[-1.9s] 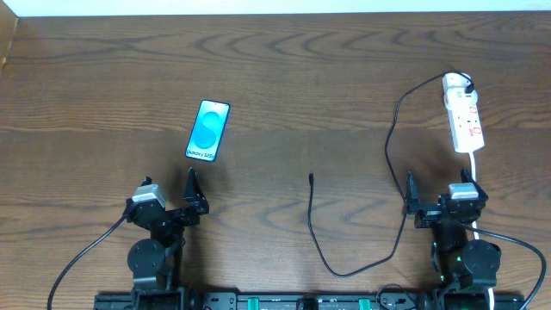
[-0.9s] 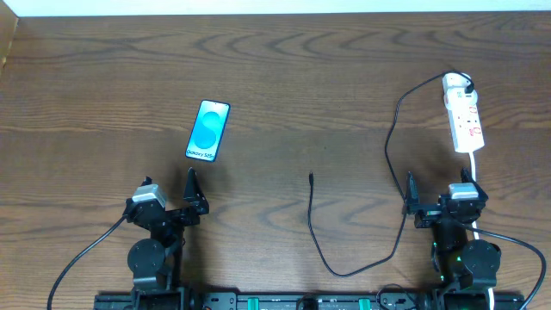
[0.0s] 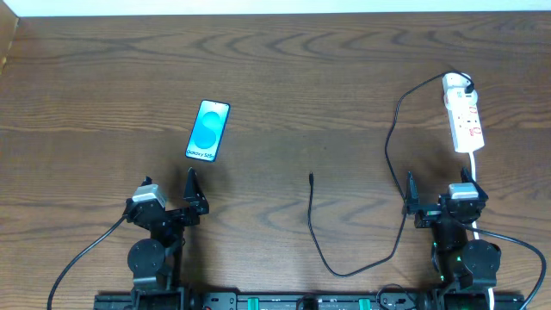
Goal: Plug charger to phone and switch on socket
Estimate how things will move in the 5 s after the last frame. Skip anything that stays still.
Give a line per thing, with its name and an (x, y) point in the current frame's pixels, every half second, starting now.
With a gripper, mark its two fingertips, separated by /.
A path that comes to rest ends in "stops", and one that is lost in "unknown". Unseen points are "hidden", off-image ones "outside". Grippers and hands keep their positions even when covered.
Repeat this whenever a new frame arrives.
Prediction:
robot's left gripper: (150, 178)/(192, 171) (150, 178)/(192, 171) (150, 178)/(191, 171) (150, 178)/(191, 171) (151, 176)/(194, 172) (139, 130)/(192, 135) (143, 47)/(192, 54) (173, 64)/(213, 69) (185, 72)/(220, 77) (183, 74)/(222, 80) (193, 101)/(228, 105)

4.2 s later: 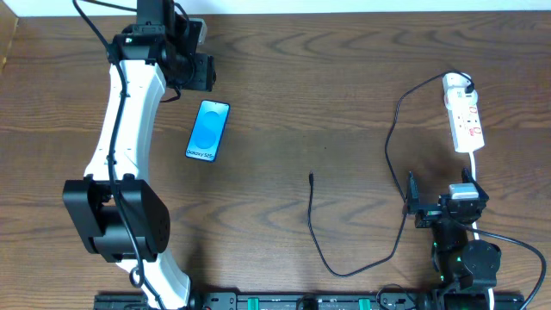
robot's left gripper: (190, 73)/(214, 77) (184, 76)/(223, 82) (195, 110)/(230, 113) (192, 117)/(226, 121) (191, 121)/(226, 125) (188, 121)/(222, 126) (189, 124)/(223, 129) (189, 125)/(223, 131) (190, 128)/(223, 136) (192, 130)/(226, 140) (193, 130)/(226, 140)

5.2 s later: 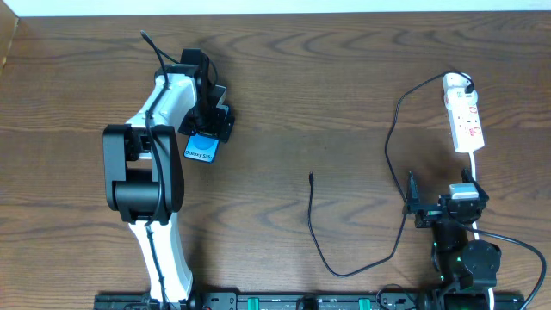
blue-screen smartphone: (207, 133) (207, 133) (208, 133) (209, 133) (209, 133) (209, 133) (209, 133) (209, 133) (210, 130) (212, 114) (244, 108)
robot's left gripper: (193, 130)/(226, 140) (192, 130)/(225, 140) (193, 130)/(225, 139) (195, 130)/(224, 139) (196, 130)/(223, 139) (197, 130)/(222, 138) (197, 130)/(222, 138) (197, 130)/(222, 138) (197, 130)/(222, 138) (190, 105)/(217, 114) (242, 118)/(262, 101)

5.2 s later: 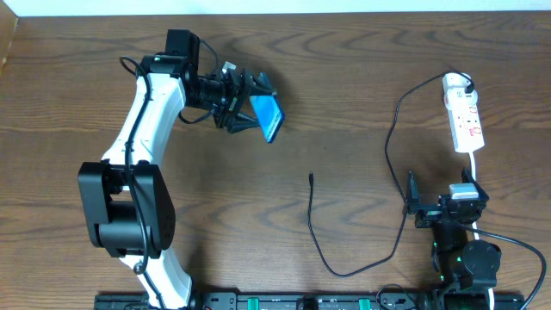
blue-screen smartphone: (264, 108) (279, 100) (279, 99) (279, 98) (272, 101) (256, 111) (237, 116) (229, 119) stops
robot's left gripper: (262, 118)/(275, 93) (277, 115)/(280, 79) (278, 113)/(281, 77) (278, 113)/(280, 77) (276, 116)/(280, 81) (258, 124)/(265, 93) (232, 128)/(242, 100) (223, 131)/(234, 103) stops
robot's right gripper: (416, 173)/(466, 169) (416, 173)/(466, 169) (416, 173)/(466, 169) (416, 173)/(466, 169) (416, 173)/(466, 169) (416, 173)/(466, 169) (416, 173)/(466, 169) (418, 172)/(468, 169) (427, 164)/(481, 161) (404, 119)/(447, 108) (355, 99)/(363, 111)

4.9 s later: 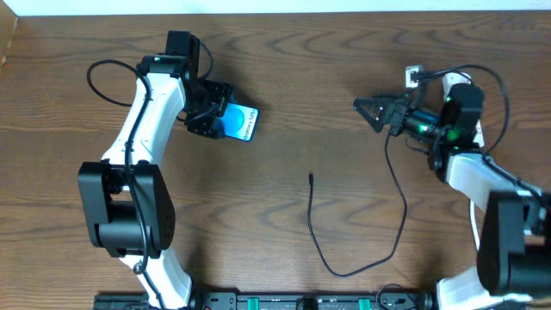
blue-screen smartphone: (228, 120) (229, 120) (262, 127) (283, 132) (295, 134) (300, 134) (306, 128) (333, 103) (325, 86) (318, 68) (318, 68)
robot's left gripper: (222, 131)/(233, 104) (223, 131)/(234, 104) (254, 139)/(266, 112) (279, 144)/(291, 117) (295, 146)/(307, 118) (295, 145)/(308, 118) (290, 143)/(307, 108) (264, 101)/(283, 62) (272, 86)/(290, 45) (282, 76)/(307, 40) (290, 68)/(318, 36)
robot's right gripper: (356, 101)/(368, 102) (320, 113)/(328, 130) (292, 133)/(302, 140) (291, 135)/(301, 141) (294, 135)/(300, 138) (298, 135)/(299, 136) (305, 131)/(305, 131) (335, 98)/(335, 98) (327, 76)/(327, 76) (324, 70)/(324, 70) (326, 67)/(326, 67)

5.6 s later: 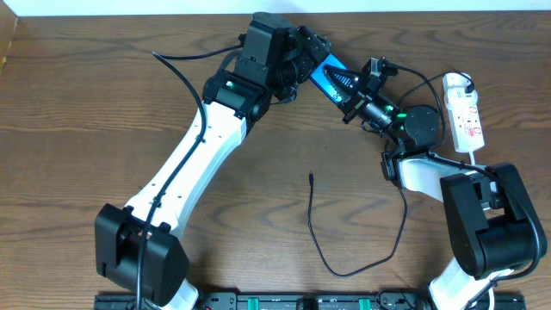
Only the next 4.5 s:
robot's left gripper: (300, 72)/(329, 42) (294, 59)/(315, 26) (307, 58)/(326, 29) (311, 54)/(321, 38) (313, 44)/(323, 31) (317, 45)/(328, 34) (319, 43)/(326, 36) (319, 42)/(324, 37) stops

